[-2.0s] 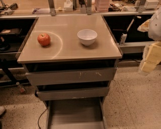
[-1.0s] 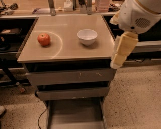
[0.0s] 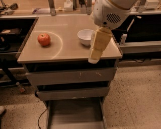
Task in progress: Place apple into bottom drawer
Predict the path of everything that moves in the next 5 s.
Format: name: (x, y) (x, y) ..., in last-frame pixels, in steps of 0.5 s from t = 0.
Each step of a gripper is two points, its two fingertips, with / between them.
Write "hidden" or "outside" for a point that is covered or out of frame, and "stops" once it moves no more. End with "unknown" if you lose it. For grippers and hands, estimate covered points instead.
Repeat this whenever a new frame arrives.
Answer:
robot gripper: (93, 62)/(91, 17) (84, 52)/(87, 16) (75, 42)/(83, 15) (71, 40)/(80, 14) (61, 38)/(72, 15) (54, 35)/(66, 15) (51, 36)/(62, 18) (46, 39)/(55, 22) (43, 40)/(53, 25) (40, 42)/(50, 28) (39, 43)/(49, 31)

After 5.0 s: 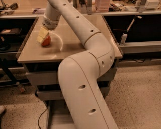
red apple: (44, 40) (44, 40) (44, 40) (44, 40) (44, 40) (46, 38) (50, 34) (54, 28) (56, 32) (59, 39) (64, 51)
robot gripper: (39, 43)/(49, 31) (38, 44)/(50, 33) (38, 46)/(50, 35) (39, 46)/(50, 36) (40, 46)/(49, 36) (42, 44)/(50, 36) (45, 39)/(54, 32) (46, 32)/(59, 26) (47, 37)/(61, 31) (49, 44)/(64, 39) (53, 55)/(68, 51)

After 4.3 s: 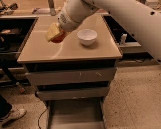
red apple: (57, 36) (62, 47) (67, 59) (69, 71) (68, 83) (68, 92) (69, 95) (70, 102) (71, 110) (71, 112) (70, 116)
robot gripper: (48, 40)/(63, 35) (51, 51)/(67, 47) (55, 63)/(71, 59) (58, 74)/(73, 71) (58, 85)/(72, 84) (59, 92)/(72, 93) (60, 96)/(73, 97) (63, 101)/(74, 104) (64, 109)/(74, 113) (64, 110)/(74, 115) (64, 113)/(75, 119)

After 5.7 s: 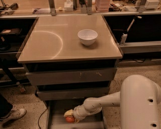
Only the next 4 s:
red apple: (70, 119) (70, 121) (71, 124) (70, 124) (69, 125) stops
robot gripper: (64, 116)/(75, 123) (64, 118)/(73, 126) (66, 120)/(74, 128) (65, 121)/(73, 128) (64, 121)/(73, 128) stops

